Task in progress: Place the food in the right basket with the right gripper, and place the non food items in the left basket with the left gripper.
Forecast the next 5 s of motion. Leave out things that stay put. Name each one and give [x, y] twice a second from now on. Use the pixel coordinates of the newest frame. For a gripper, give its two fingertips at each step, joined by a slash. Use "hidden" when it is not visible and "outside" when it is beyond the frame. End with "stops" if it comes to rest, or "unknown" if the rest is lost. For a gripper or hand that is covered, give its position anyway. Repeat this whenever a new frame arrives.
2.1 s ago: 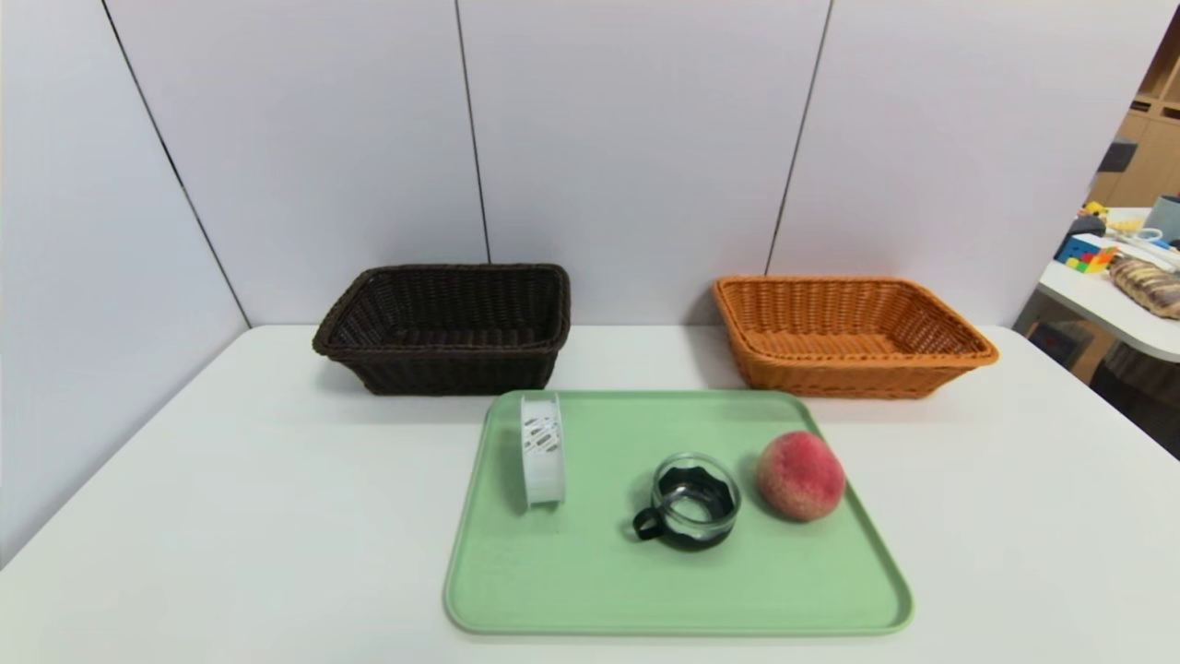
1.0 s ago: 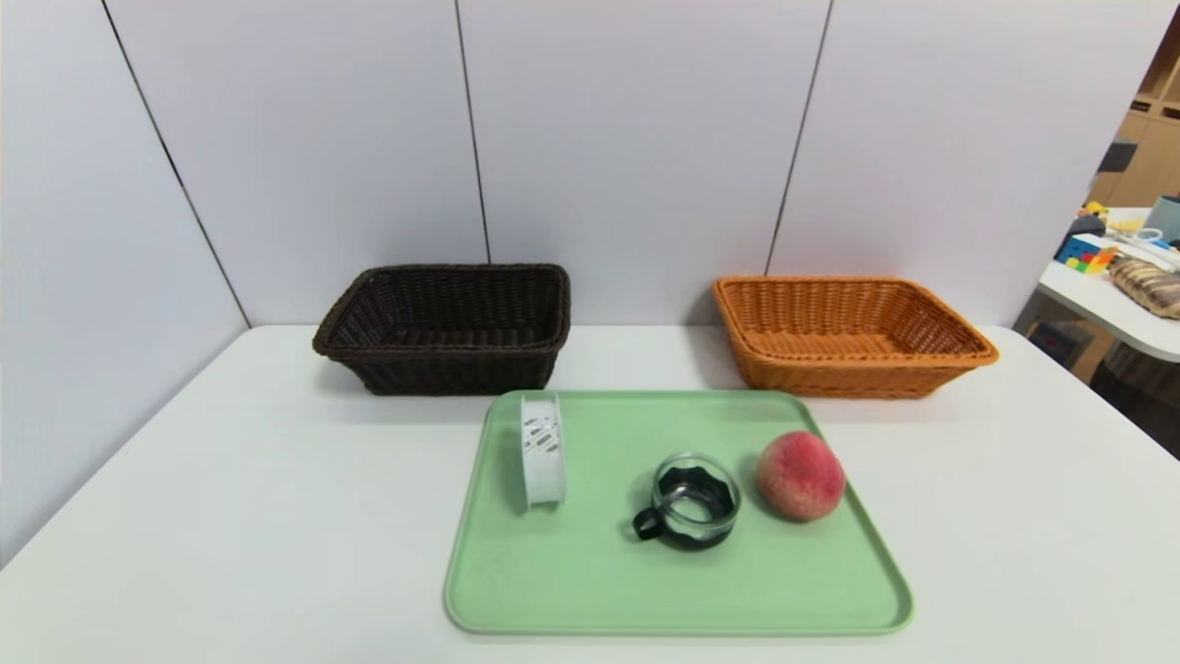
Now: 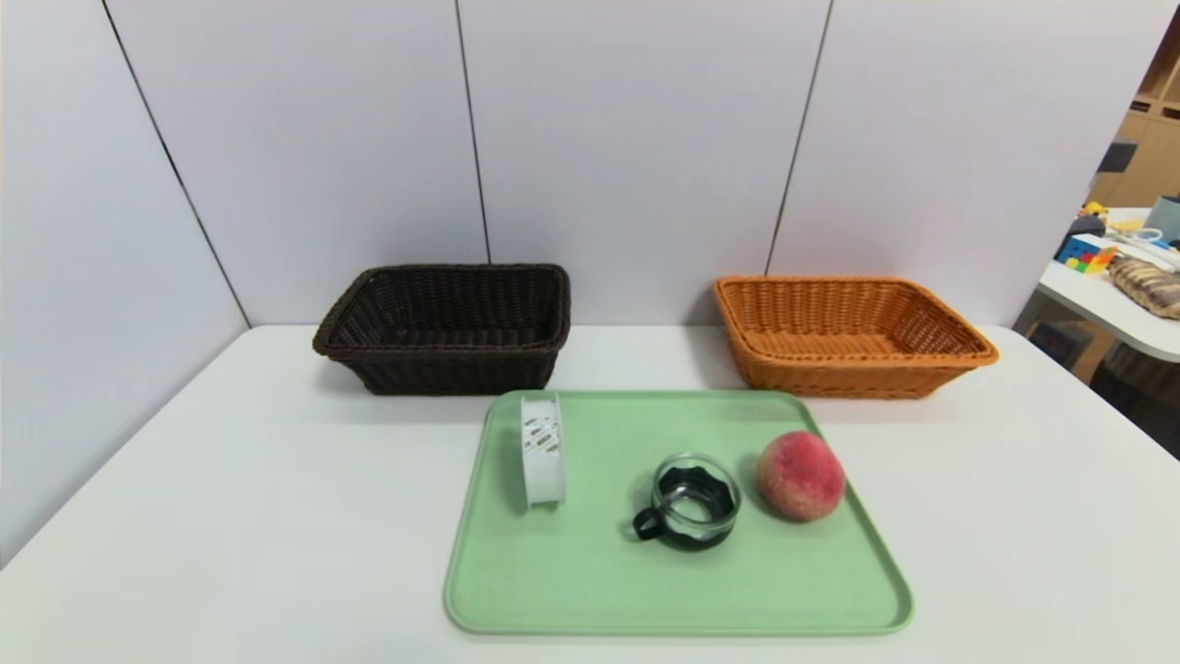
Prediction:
robot's left gripper: outside outside outside/[63, 517] [12, 465]/[120, 513] [61, 484]/[158, 525] [121, 505]/[214, 547] [206, 466]/[300, 495] [311, 464]/[402, 491] stops
robot's right gripper: outside outside outside outside outside [1083, 415]/[1175, 377] [916, 396]/[1012, 364] [833, 425]/[922, 394] [808, 459]/[893, 425] [787, 458]/[869, 425] [760, 466]/[839, 432]

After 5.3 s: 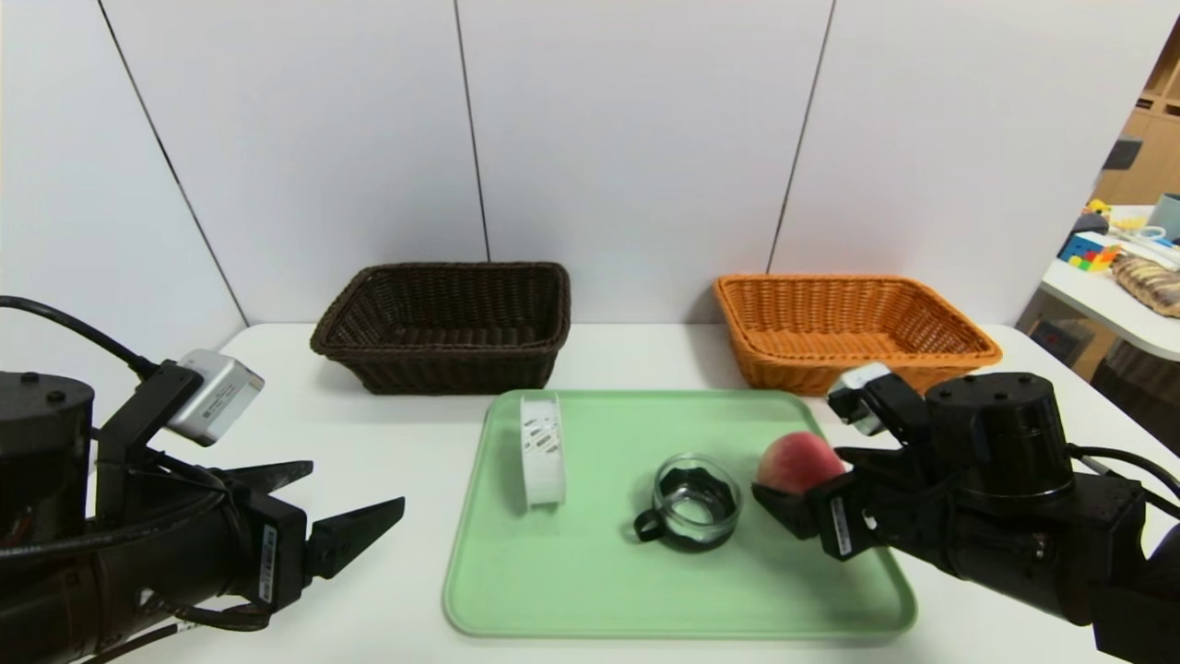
pink peach: [800, 476] [800, 476] [800, 476] [801, 475] [802, 474] [806, 460] [811, 443] [818, 420] [835, 362] [852, 315] [853, 292]
robot's right gripper: [758, 479]/[835, 445] [757, 479]/[833, 444] [752, 474]/[828, 439] [759, 470]/[837, 435] [760, 466]/[838, 430] [777, 463]/[827, 439] [780, 458]/[829, 435] [787, 410]/[839, 387] [803, 352]/[859, 328] [826, 299]/[884, 279] [821, 269]/[876, 253]

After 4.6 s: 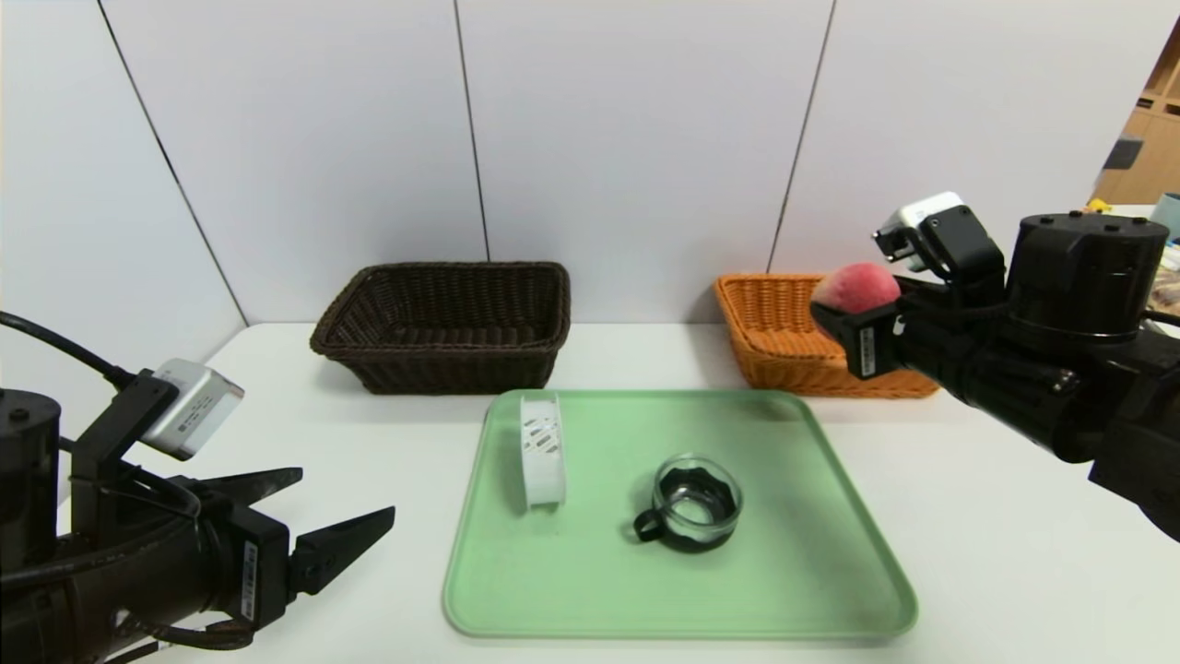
pink peach: [855, 306] [852, 289] [848, 271] [848, 287] [840, 308] [831, 326] [823, 333] stops
robot's right gripper: [825, 294]/[883, 275] [821, 265]/[875, 248] [818, 263]/[867, 248] [818, 282]/[865, 271] [815, 302]/[861, 291] [809, 322]/[853, 311] [806, 326]/[850, 315] [801, 312]/[857, 300] [800, 302]/[868, 289] [821, 259]/[902, 245] [880, 248]/[979, 229]

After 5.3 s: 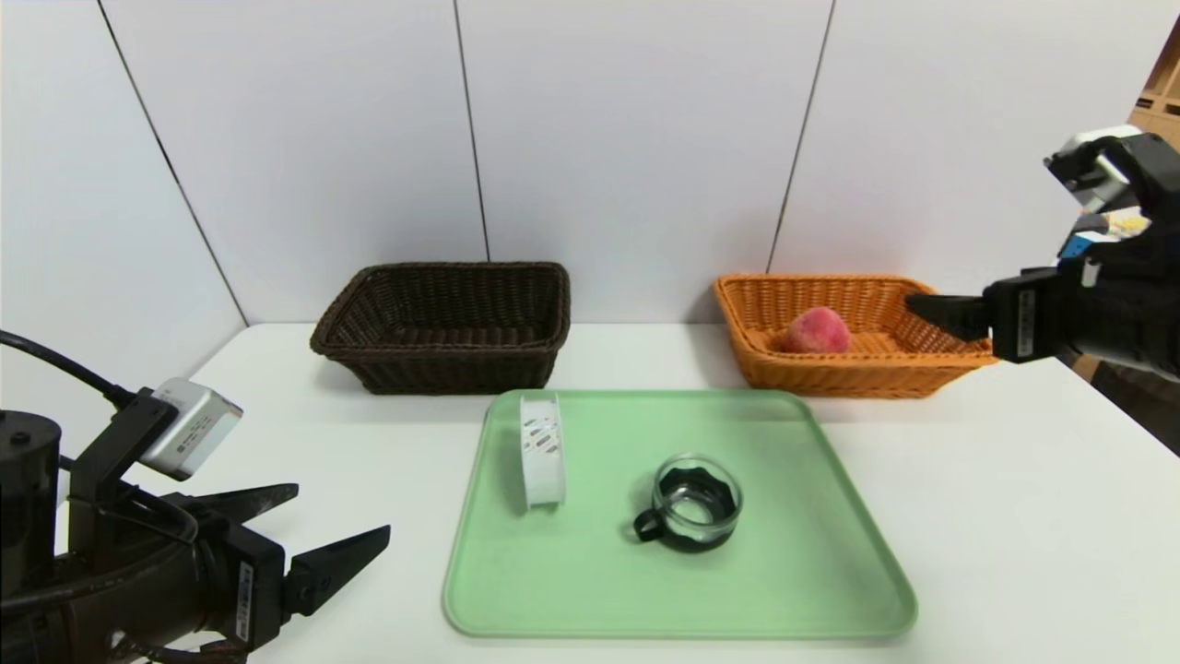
robot's left gripper: [291, 492]/[382, 526] [290, 497]/[381, 532] [290, 501]/[381, 536] [289, 505]/[380, 541] [297, 527]/[386, 568] [346, 505]/[435, 543] [411, 481]/[508, 516] [437, 473]/[539, 511] [457, 461]/[563, 490] [462, 458]/[568, 477] [462, 450]/[569, 462]
robot's right gripper: [919, 294]/[1026, 270] [941, 391]/[1053, 362] [931, 440]/[1038, 409] [944, 455]/[1053, 425] [948, 467]/[1058, 434] [943, 475]/[1051, 439] [942, 480]/[1050, 442] [950, 484]/[1061, 446] [957, 492]/[1069, 453] stops

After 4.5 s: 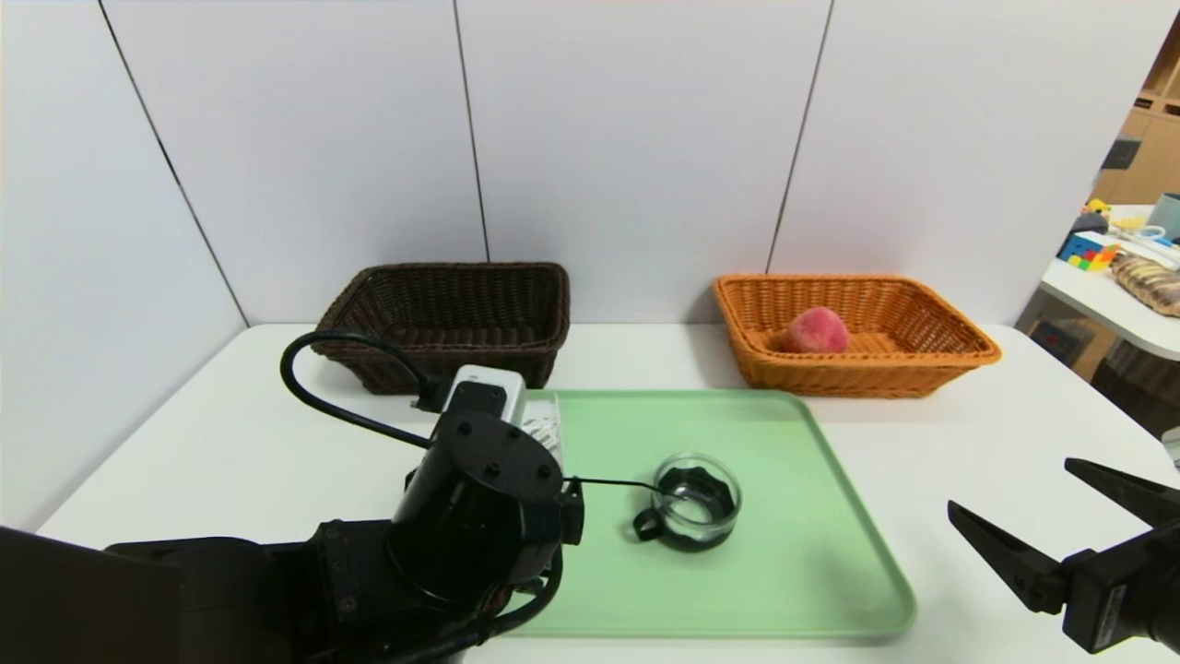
white round plastic spool: [542, 450] [542, 450] [542, 450] [546, 449] [549, 448] [546, 440] [538, 415] [524, 379] [497, 322] [474, 281] [462, 273]
robot's left gripper: [462, 457]/[568, 475] [463, 449]/[569, 461] [476, 446]/[579, 455] [488, 445]/[561, 450] [508, 449]/[535, 451] [505, 440]/[532, 442] [495, 416]/[524, 418] [480, 384]/[511, 386] [462, 327]/[493, 329] [424, 278]/[455, 278] [412, 242]/[440, 243]
robot's right gripper: [954, 495]/[1066, 456] [952, 496]/[1063, 456] [948, 498]/[1058, 457] [948, 506]/[1057, 462] [948, 506]/[1058, 462] [947, 507]/[1056, 463] [943, 510]/[1051, 464] stops

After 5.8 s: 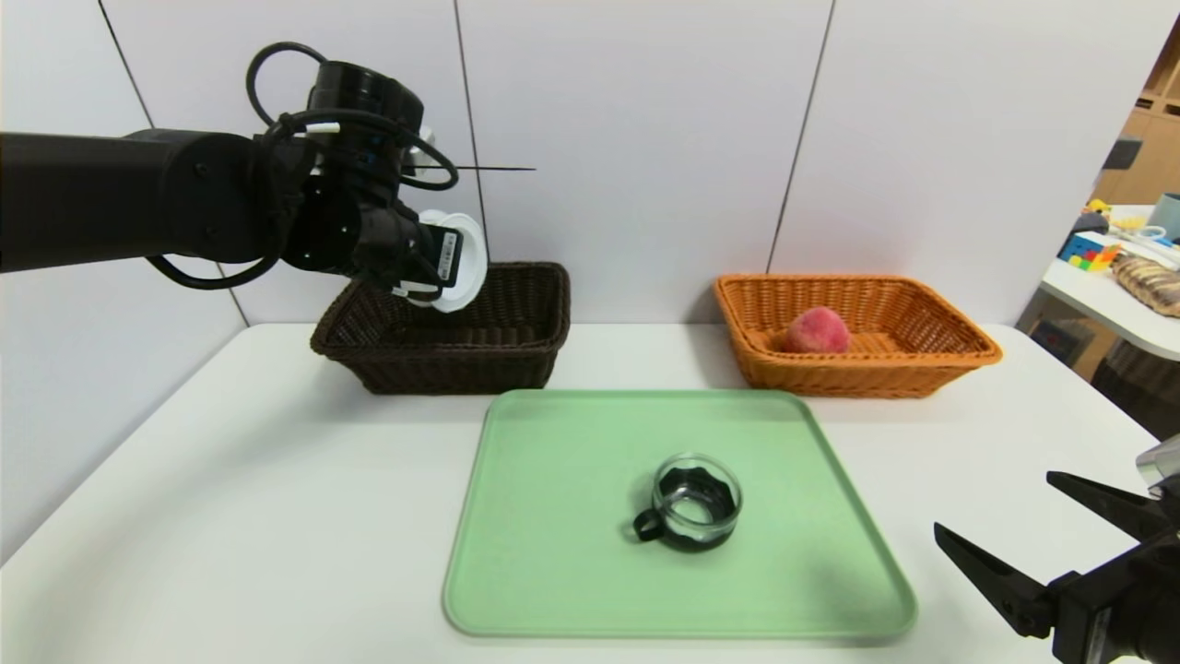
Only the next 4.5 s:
white round plastic spool: [444, 260] [451, 272] [456, 291] [459, 305] [459, 314] [458, 312] [453, 313] stops
robot's left gripper: [413, 257]/[437, 261] [423, 267]/[445, 271] [431, 286]/[452, 291] [436, 299]/[456, 304] [437, 305]/[455, 310] [435, 303]/[454, 307] [431, 300]/[455, 306] [413, 290]/[468, 302] [399, 243]/[470, 257] [428, 220]/[517, 244]

